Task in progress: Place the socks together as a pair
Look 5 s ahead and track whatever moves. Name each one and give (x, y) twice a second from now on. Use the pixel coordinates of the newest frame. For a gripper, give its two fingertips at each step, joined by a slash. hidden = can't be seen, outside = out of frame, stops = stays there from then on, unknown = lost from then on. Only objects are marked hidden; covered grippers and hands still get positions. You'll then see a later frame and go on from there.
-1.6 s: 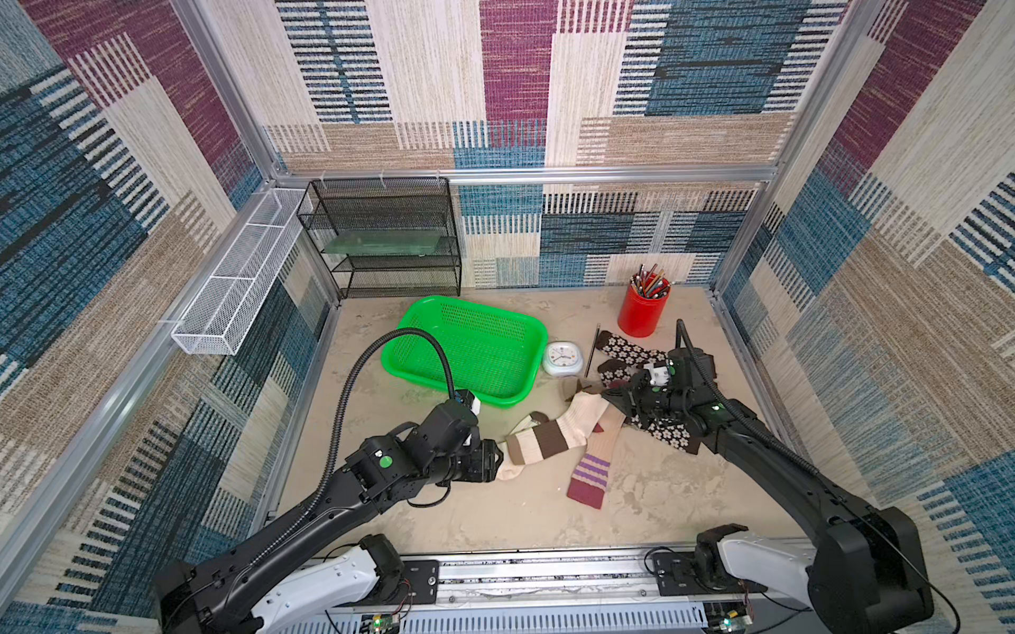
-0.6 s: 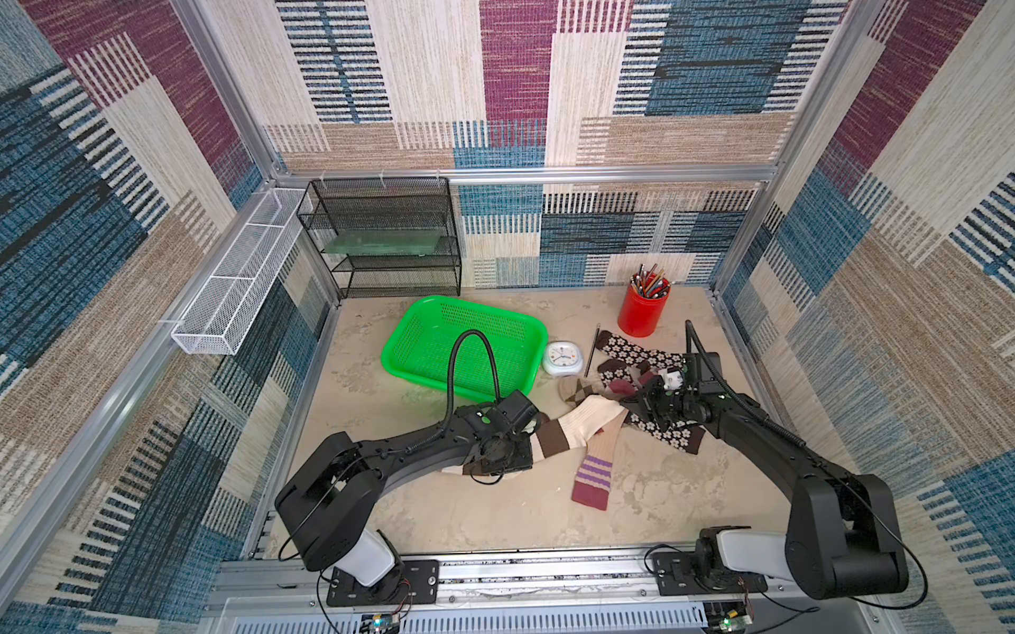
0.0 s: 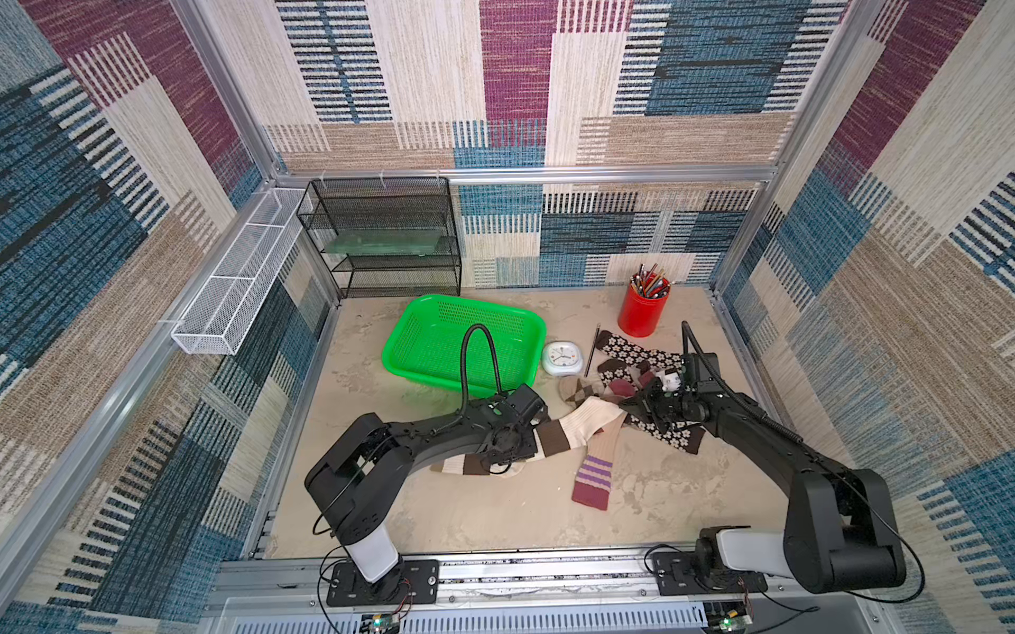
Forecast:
cream sock with brown stripes: (563, 431) (563, 431) (563, 431) (563, 431) (559, 431) (542, 428) (521, 435) (505, 448) stops
robot's left gripper: (514, 455)/(528, 451) (521, 450)/(524, 449) (507, 454)/(521, 450) (515, 456)/(527, 452) (524, 448)/(527, 447) (526, 441)/(527, 441) (461, 458)/(462, 457) (445, 472)/(447, 472) (445, 464)/(448, 463) (430, 481)/(456, 468) (438, 471)/(452, 465)
robot's right gripper: (619, 404)/(620, 404) (620, 404)/(620, 405) (620, 405)/(621, 405) (620, 408)/(620, 409) (619, 409)/(619, 410) (619, 401)/(619, 402) (566, 405)/(567, 406) (554, 415)/(554, 415) (551, 406)/(565, 417) (536, 414)/(558, 420) (536, 419)/(550, 420)

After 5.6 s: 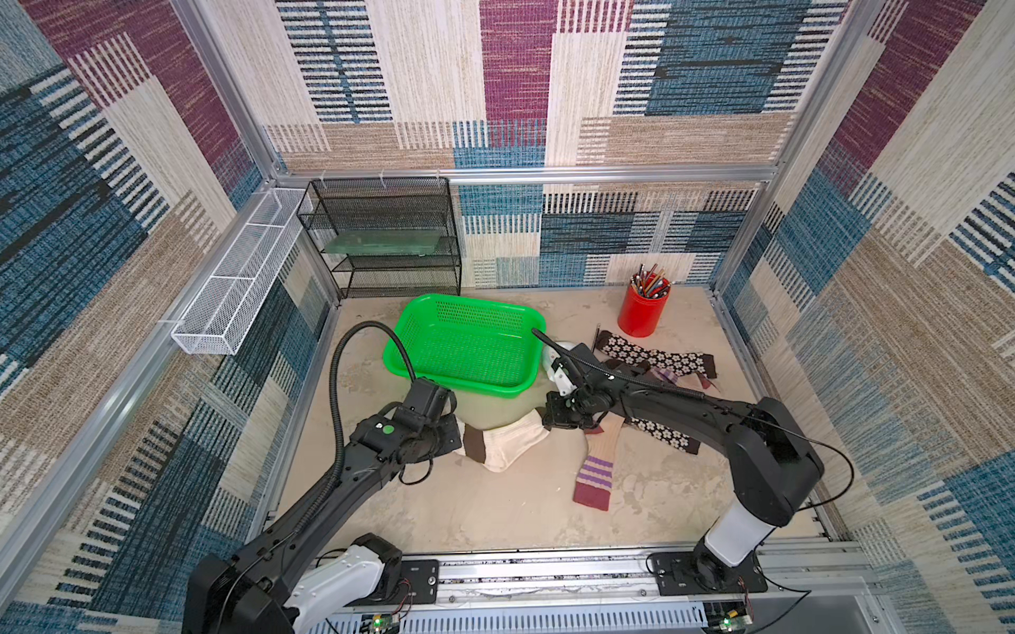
cream sock with brown stripes: (501, 439) (484, 381) (472, 340) stops
cream sock with brown stripes: (500, 442) (484, 384) (472, 341) stops
robot's left gripper: (449, 437)/(450, 437) (431, 348)/(433, 348) (425, 314)/(437, 312) (399, 285)/(442, 278) (452, 405)/(494, 400) (518, 465)/(556, 487) (608, 495)/(625, 529) (598, 498)/(607, 523) (599, 500)/(600, 501) (623, 437)/(623, 437) (645, 408)/(646, 408)
robot's right gripper: (544, 422)/(545, 422) (510, 357)/(511, 358) (502, 332)/(513, 338) (554, 332)/(579, 343) (598, 462)/(621, 469) (612, 462)/(641, 477) (643, 413)/(671, 438) (646, 420)/(671, 446) (645, 416)/(669, 442) (645, 411)/(667, 436) (644, 405)/(666, 429)

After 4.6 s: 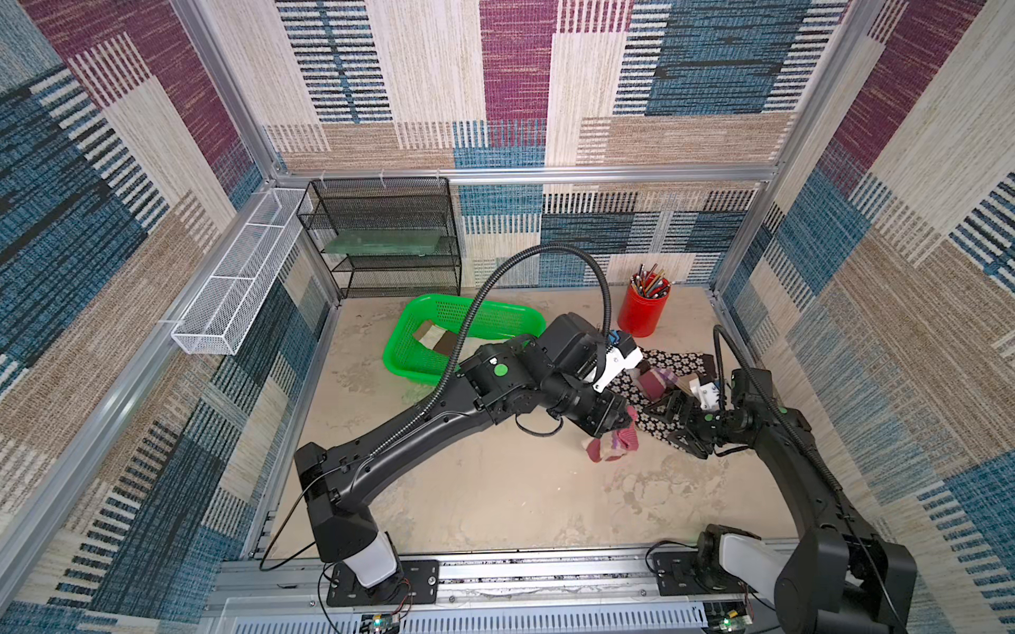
cream sock with brown stripes: (469, 346) (469, 346) (469, 346) (469, 346) (469, 346) (469, 346) (465, 351) (457, 361) stops
cream sock with brown stripes: (469, 347) (469, 347) (469, 347) (469, 347) (469, 347) (469, 347) (465, 353) (457, 363) stops
tan sock with purple stripes: (612, 437) (590, 439) (569, 441) (542, 438) (510, 443) (482, 459) (471, 468) stops
robot's left gripper: (630, 423)/(630, 424) (641, 413)/(642, 413) (574, 424)/(574, 424) (528, 420)/(529, 420) (500, 433)/(500, 433) (444, 482)/(449, 477) (399, 501)/(422, 474) (413, 470)/(440, 448) (486, 466)/(496, 462) (516, 448)/(525, 445) (528, 470)/(537, 470)
robot's right gripper: (646, 410)/(667, 435) (643, 405)/(664, 430) (620, 411)/(643, 432) (580, 427)/(608, 443) (547, 434)/(572, 443) (512, 437)/(519, 438) (511, 428)/(514, 428) (523, 430)/(529, 430) (583, 370)/(604, 378) (676, 373)/(701, 390) (654, 388)/(674, 400)

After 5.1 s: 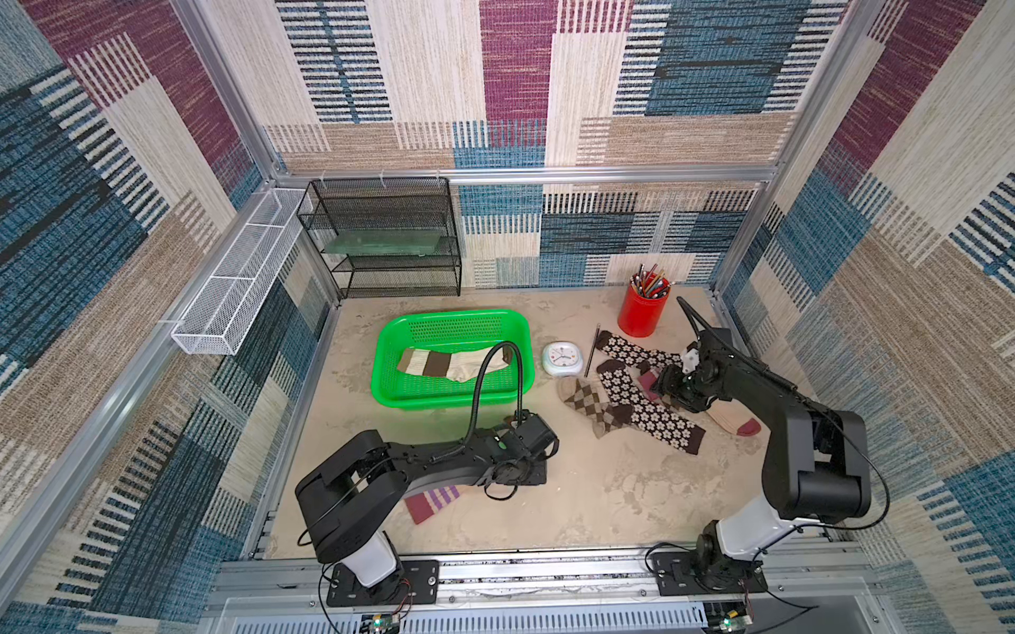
tan sock with purple stripes: (703, 401) (703, 401) (695, 391) (646, 407) (598, 423) (582, 431) (576, 433) (577, 434) (577, 435) (577, 436) (566, 463)
robot's left gripper: (530, 474)/(538, 474) (520, 470)/(533, 470) (512, 435)/(530, 439) (529, 387)/(560, 410) (553, 409)/(574, 440) (538, 420)/(558, 436) (526, 424)/(548, 453) (552, 435)/(559, 469) (555, 429)/(559, 445) (556, 428)/(556, 429) (552, 441)/(552, 441)
robot's right gripper: (651, 388)/(670, 400) (655, 384)/(661, 388) (662, 361)/(664, 362) (618, 378)/(619, 379) (578, 416)/(579, 417) (558, 426)/(559, 427) (553, 428)/(554, 429) (551, 430)/(552, 431) (552, 432)/(552, 432) (551, 420)/(562, 429) (581, 389)/(598, 403)

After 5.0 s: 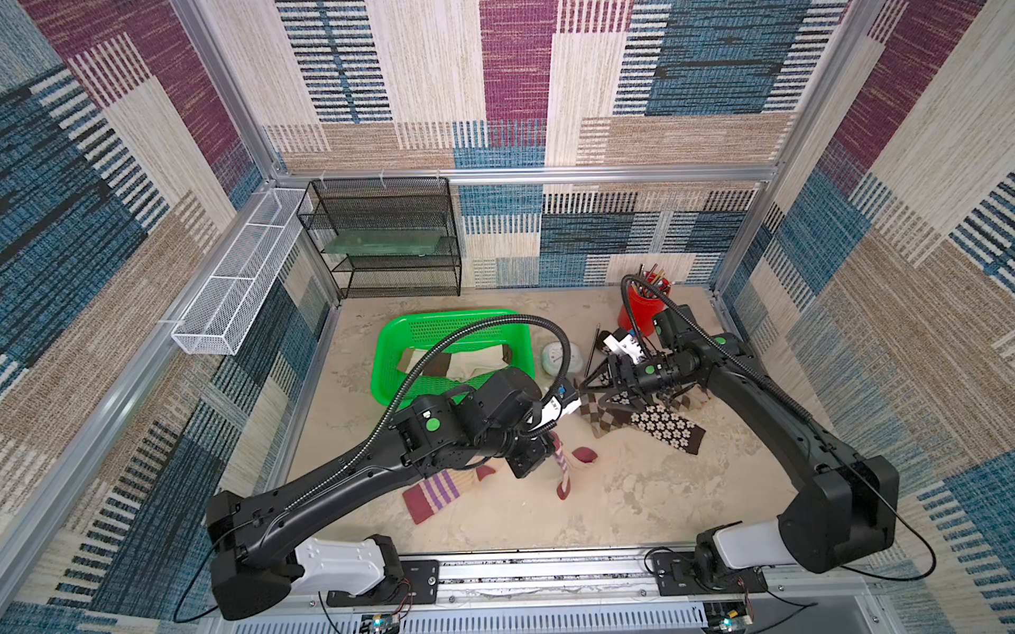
tan sock with purple stripes: (566, 463) (527, 472) (523, 456) (592, 434) (556, 465) (519, 482) (512, 485) (507, 487) (506, 489) (507, 490) (521, 488)
robot's left gripper: (552, 441)/(552, 441) (503, 462)/(504, 462) (526, 424)/(527, 425) (584, 400)/(584, 400) (515, 457)/(516, 457) (482, 479)/(482, 480) (461, 494)/(461, 494) (463, 492)/(463, 492) (462, 495)/(462, 496) (449, 495)/(462, 500) (443, 480)/(470, 487)
robot's right gripper: (581, 389)/(598, 403) (568, 461)/(589, 468) (573, 456)/(589, 460) (598, 422)/(616, 430) (581, 453)/(601, 460) (561, 470)/(583, 475) (561, 467)/(574, 466) (570, 450)/(581, 450) (556, 451)/(578, 448) (550, 460)/(562, 457) (580, 457)/(581, 457)

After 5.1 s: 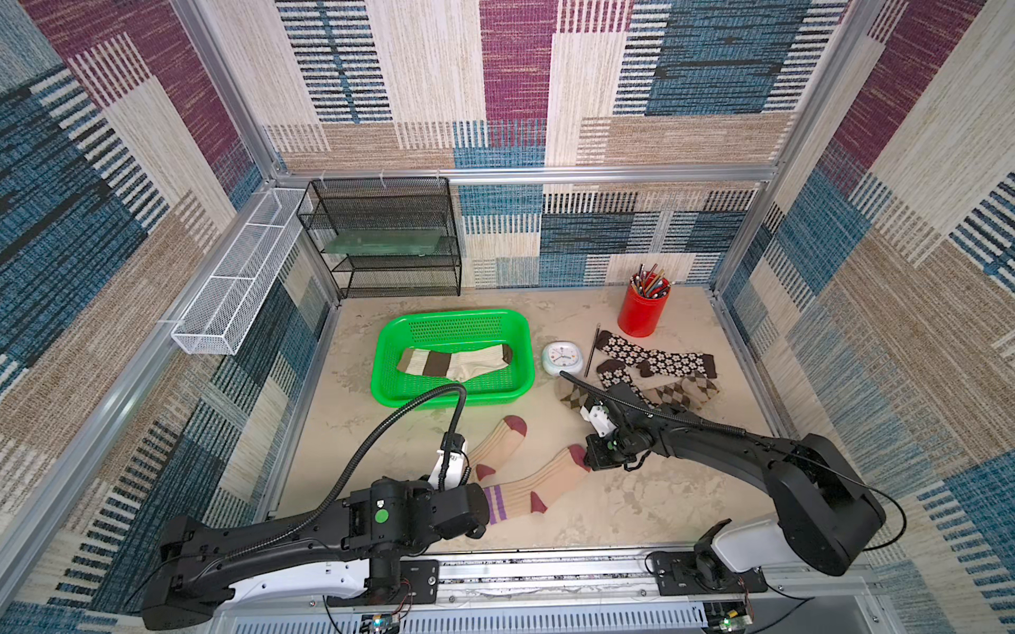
cream sock with brown stripes: (455, 363) (455, 363) (455, 363) (455, 363) (455, 363) (455, 363) (458, 365) (462, 359) (470, 353) stops
cream sock with brown stripes: (455, 365) (455, 365) (455, 365) (455, 365) (455, 365) (455, 365) (458, 366) (462, 360) (470, 354) stops
tan sock with purple stripes: (523, 488) (525, 488) (520, 488) (508, 477) (470, 469) (471, 468) (471, 468) (469, 470) (468, 473) (473, 476) (484, 480)
robot's left gripper: (449, 486)/(476, 492) (449, 528)/(473, 520) (454, 520)/(463, 515) (447, 498)/(448, 497) (393, 504)/(394, 503) (410, 499)/(411, 499) (400, 517)/(436, 483) (409, 524)/(439, 497) (416, 517)/(426, 508) (426, 513)/(431, 508) (433, 509)/(439, 506)
robot's right gripper: (584, 463)/(586, 462) (583, 461)/(585, 461) (581, 463)/(583, 463) (566, 447)/(567, 446) (526, 430)/(527, 430) (523, 423)/(524, 423) (514, 423)/(530, 419) (507, 426)/(524, 421) (508, 431)/(520, 427) (516, 420)/(535, 415) (531, 451)/(552, 447)

